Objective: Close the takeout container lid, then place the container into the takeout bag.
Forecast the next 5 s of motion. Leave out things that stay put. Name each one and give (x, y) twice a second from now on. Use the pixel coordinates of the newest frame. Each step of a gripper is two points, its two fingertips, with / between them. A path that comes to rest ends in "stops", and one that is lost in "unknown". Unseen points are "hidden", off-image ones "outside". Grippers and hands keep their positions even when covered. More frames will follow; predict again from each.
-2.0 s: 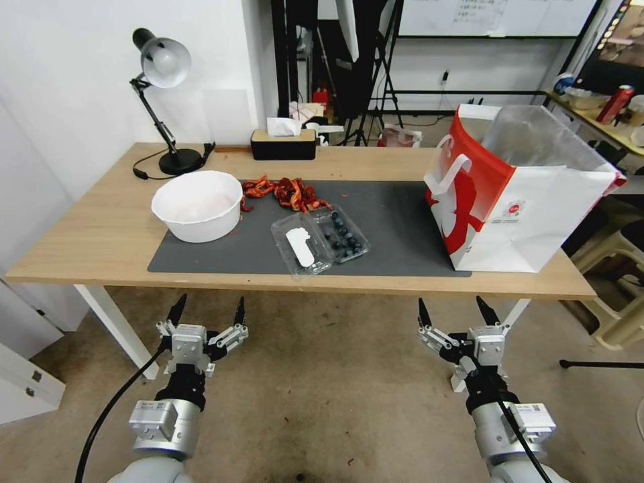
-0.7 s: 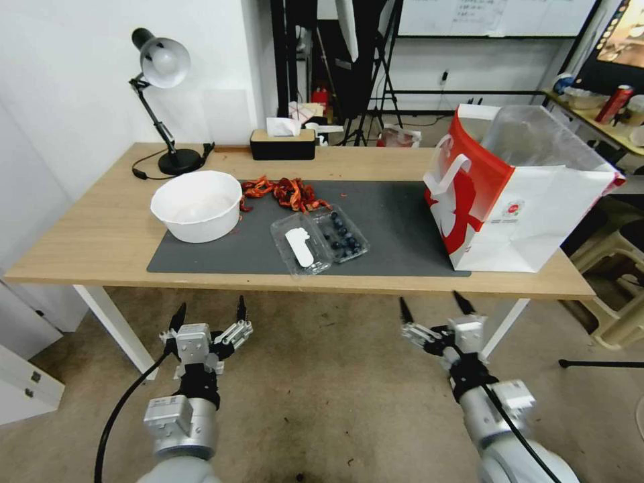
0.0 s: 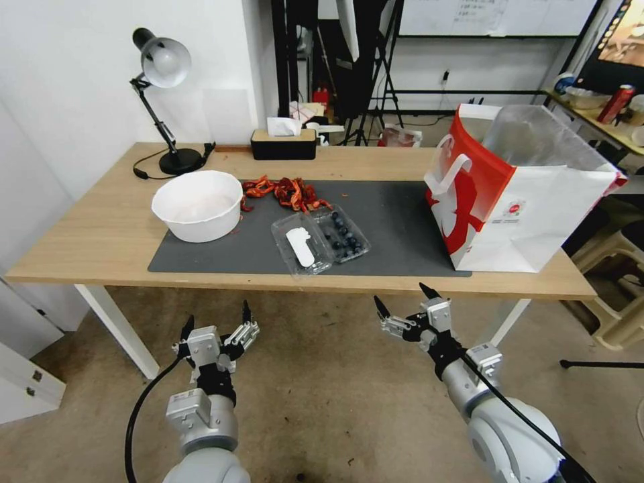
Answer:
clear plastic blueberry container: (321, 240) (321, 240) (321, 240) (321, 240) (321, 240) (321, 240) (322, 240) (323, 239) (326, 239) (332, 239) (334, 237)
robot's left gripper: (195, 317)/(246, 303) (208, 314)/(256, 301) (204, 315)/(252, 301) (199, 316)/(247, 303) (197, 316)/(245, 302) (197, 316)/(245, 302) (199, 316)/(247, 302) stops
robot's right gripper: (419, 285)/(376, 298) (417, 258)/(377, 263) (396, 227)/(358, 230) (389, 226)/(352, 234) (384, 224)/(348, 234) (387, 225)/(351, 234) (396, 225)/(359, 234) (402, 231)/(364, 239) (406, 237)/(367, 244) (405, 244)/(365, 250) (405, 244)/(364, 249)

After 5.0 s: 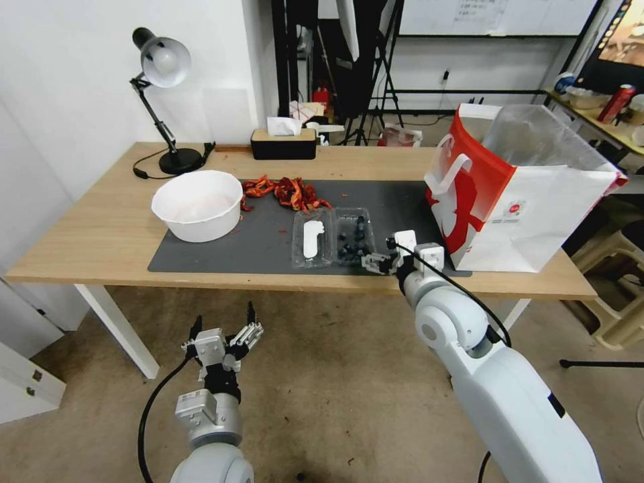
robot's left gripper: (203, 317)/(251, 304) (203, 315)/(250, 301) (209, 314)/(257, 301) (236, 303)/(277, 288) (299, 275)/(321, 255) (326, 276)/(347, 252) (328, 272)/(349, 247) (332, 270)/(351, 244) (327, 268)/(345, 240) (323, 263)/(341, 235) (319, 254)/(333, 225)
robot's right gripper: (405, 244)/(364, 249) (417, 219)/(372, 228) (452, 271)/(406, 280) (445, 284)/(400, 293) (449, 292)/(403, 301) (455, 297)/(408, 306) (453, 297)/(406, 306) (455, 297)/(409, 305) (455, 296)/(408, 305) (452, 301)/(406, 309) (450, 303)/(404, 312)

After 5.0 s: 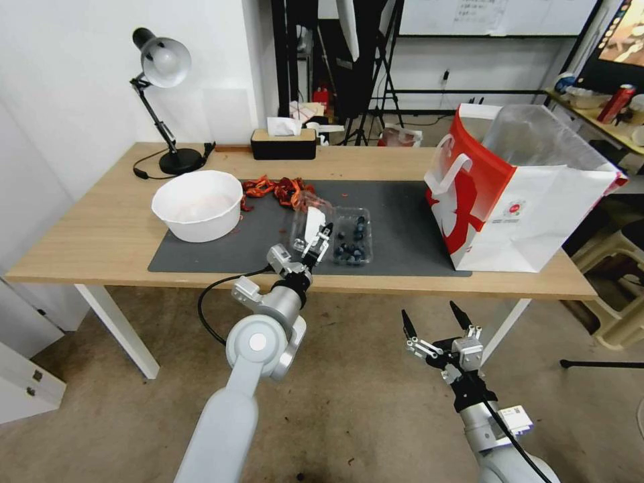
clear plastic blueberry container: (333, 232) (337, 229) (343, 227) (347, 227) (349, 228) (351, 228) stops
robot's left gripper: (319, 254)/(333, 225) (320, 245)/(335, 218) (324, 235)/(339, 211) (331, 228)/(347, 206) (342, 226)/(359, 206) (355, 226)/(375, 209) (363, 224)/(374, 214) (366, 231)/(366, 231) (356, 237)/(356, 237) stops
robot's right gripper: (450, 303)/(404, 312) (451, 303)/(404, 312) (451, 301)/(404, 311) (451, 305)/(404, 315) (448, 307)/(402, 317) (447, 309)/(400, 319) (445, 311)/(399, 321) (446, 310)/(399, 320) (443, 292)/(401, 295) (424, 262)/(403, 244) (402, 238)/(383, 213)

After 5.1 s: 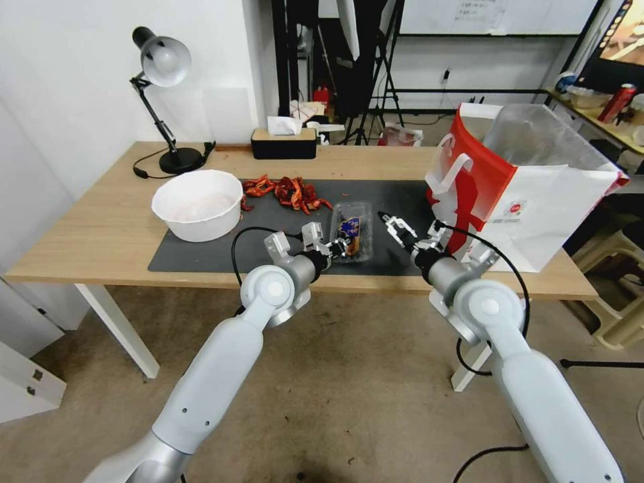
clear plastic blueberry container: (351, 232) (352, 232) (351, 232) (351, 232) (349, 232) (349, 235) (352, 236) (342, 217) (373, 148) (428, 132) (483, 117)
robot's left gripper: (354, 239)/(354, 239) (355, 237)/(355, 237) (352, 237)/(352, 237) (352, 237)/(352, 236) (351, 236)/(351, 236) (350, 236)/(350, 236) (311, 225)/(311, 225) (261, 258)/(276, 255) (215, 278)/(254, 277) (205, 299)/(248, 297) (207, 300)/(249, 299)
robot's right gripper: (400, 238)/(380, 213) (381, 230)/(357, 207) (375, 233)/(348, 213) (370, 238)/(342, 219) (360, 237)/(346, 227) (354, 234)/(353, 233) (358, 232)/(357, 232) (346, 206)/(346, 206) (385, 131)/(385, 131) (478, 66)/(478, 65) (555, 71)/(554, 71)

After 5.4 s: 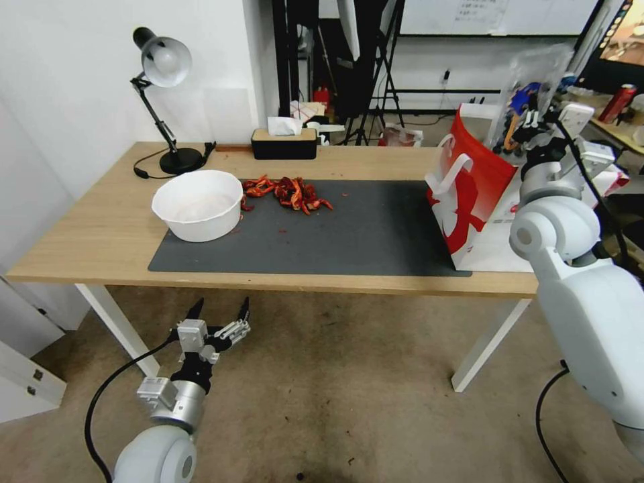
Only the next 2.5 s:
robot's left gripper: (205, 300)/(248, 299) (206, 300)/(249, 300) (205, 300)/(249, 300) (195, 300)/(240, 299) (189, 304)/(236, 302) (193, 309)/(239, 307)
robot's right gripper: (550, 98)/(535, 95) (570, 106)/(523, 95) (500, 124)/(448, 126) (484, 224)/(434, 231) (483, 289)/(434, 290) (468, 306)/(422, 308)

